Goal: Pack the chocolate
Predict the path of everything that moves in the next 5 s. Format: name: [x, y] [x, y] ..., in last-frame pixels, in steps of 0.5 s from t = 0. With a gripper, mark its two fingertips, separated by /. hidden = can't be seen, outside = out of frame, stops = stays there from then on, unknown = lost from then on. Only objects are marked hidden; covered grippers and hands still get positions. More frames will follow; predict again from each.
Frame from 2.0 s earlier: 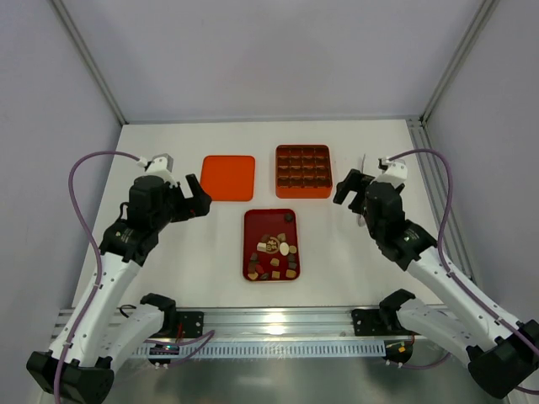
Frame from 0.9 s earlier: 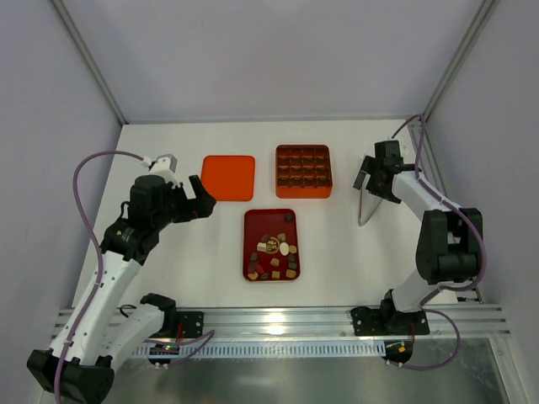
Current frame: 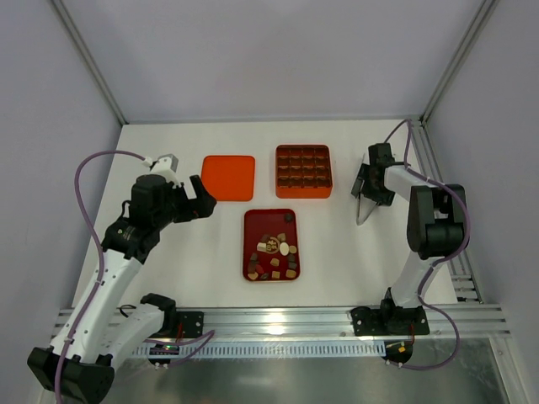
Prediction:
metal tongs: [371, 189] [366, 187] [363, 181] [349, 196] [315, 231] [295, 250] [288, 254] stops
robot's right gripper: [359, 197]/[379, 204] [360, 195]/[372, 199] [357, 187]/[369, 190] [344, 200]/[356, 201] [314, 237]/[324, 235] [293, 259]/[302, 255] [288, 262]/[297, 258] stops

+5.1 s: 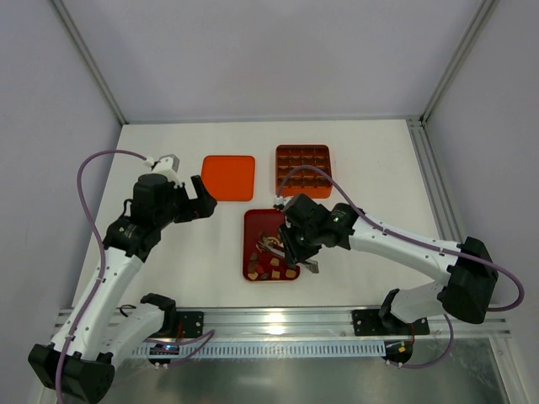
metal tongs: [287, 256] [292, 255] [298, 215] [302, 165] [302, 158] [302, 161] [294, 190] [287, 218] [280, 238] [281, 242] [284, 247]
white rectangular chocolate: [261, 244] [265, 243] [273, 202] [282, 151] [285, 150] [284, 154] stops
robot's right gripper: [288, 261]/[294, 258] [293, 260]/[299, 257] [295, 232]/[301, 230] [301, 167]/[307, 167] [300, 164]/[306, 164] [299, 165]/[307, 165] [298, 166]/[307, 166] [288, 217]/[298, 214] [280, 245]/[290, 242] [279, 249]/[289, 246] [282, 253]/[292, 250]

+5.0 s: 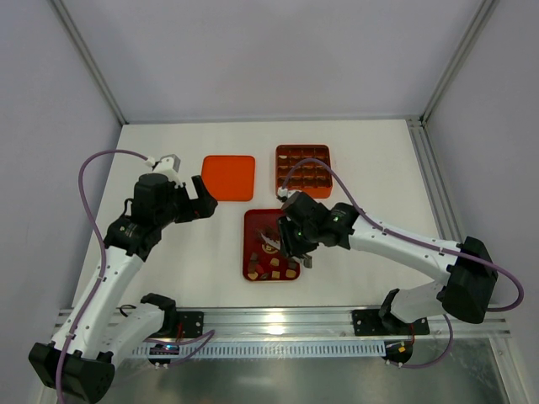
metal tongs: [284, 247] [280, 248] [275, 246] [273, 245] [277, 247] [279, 247] [287, 236] [309, 174] [310, 160] [311, 162] [310, 167]
brown leaf-shaped chocolate: [259, 234] [259, 234] [259, 234] [259, 234] [259, 233] [259, 232] [268, 221] [292, 156] [298, 149] [298, 154] [296, 157]
robot's right gripper: [282, 253]/[292, 250] [279, 256]/[290, 252] [274, 253]/[285, 249] [272, 251]/[283, 247] [277, 254]/[287, 250] [278, 253]/[285, 249] [284, 241]/[291, 238] [307, 184]/[314, 184] [307, 165]/[314, 165] stops

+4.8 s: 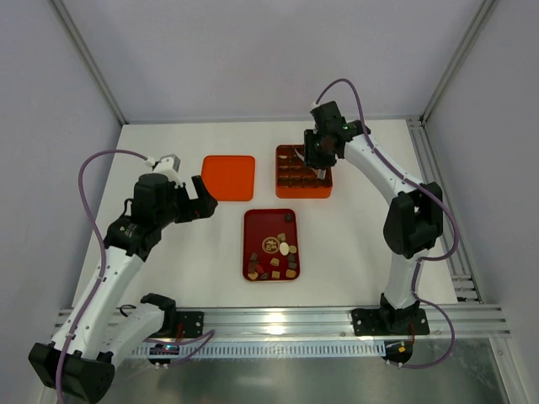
metal tongs: [311, 162] [309, 172] [294, 222] [280, 267] [279, 274] [280, 274] [282, 274] [284, 273] [290, 266] [312, 210] [321, 173]
brown square chocolate: [251, 268] [251, 268] [251, 268] [251, 268] [251, 268] [253, 265] [256, 261] [257, 257] [265, 248] [293, 191] [307, 158]
robot's right gripper: [305, 166]/[316, 167] [308, 177]/[319, 176] [289, 256]/[299, 251] [279, 278]/[289, 272] [278, 283]/[288, 276] [279, 284]/[289, 277] [281, 281]/[289, 276] [283, 278]/[291, 273] [288, 271]/[296, 267] [309, 217]/[317, 215] [324, 168]/[332, 168]

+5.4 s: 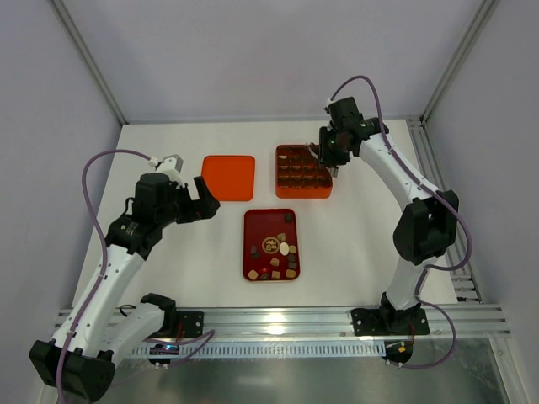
metal tongs: [322, 159] [323, 162] [322, 163] [311, 183] [280, 237] [269, 254] [273, 260] [276, 266] [279, 258] [304, 214] [332, 167]
dark square chocolate: [253, 249] [253, 249] [253, 249] [253, 249] [253, 249] [254, 249] [256, 249] [258, 248] [262, 239] [291, 194] [324, 150]
robot's right gripper: [319, 165]/[326, 165] [318, 167]/[327, 167] [317, 167]/[327, 167] [310, 185]/[321, 184] [276, 246]/[286, 243] [267, 259]/[277, 255] [269, 266]/[280, 262] [272, 270]/[281, 266] [275, 263]/[282, 260] [297, 219]/[304, 218] [329, 169]/[336, 169]

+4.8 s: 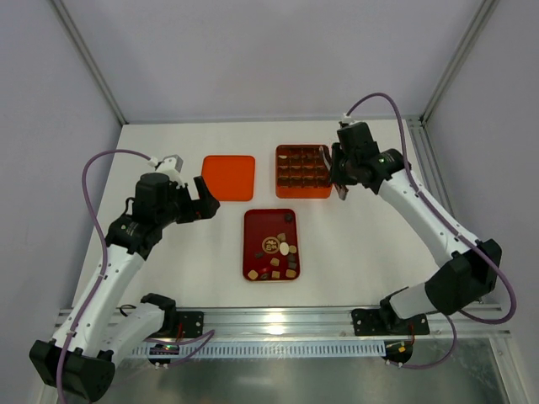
metal tongs: [334, 172] [330, 161] [330, 161] [325, 171] [300, 224] [286, 257] [295, 263] [301, 268] [302, 273] [302, 270] [306, 217]
caramel square chocolate: [275, 262] [275, 262] [275, 262] [275, 262] [275, 262] [275, 262] [275, 262] [275, 262] [276, 260] [279, 255] [285, 199]
robot's right gripper: [330, 178]/[337, 178] [327, 166]/[334, 166] [326, 166]/[334, 166] [325, 167]/[334, 167] [298, 225]/[307, 222] [284, 264]/[294, 259] [294, 271]/[305, 265] [297, 276]/[308, 269] [300, 279]/[308, 274] [301, 274]/[307, 271] [306, 220]/[312, 218]

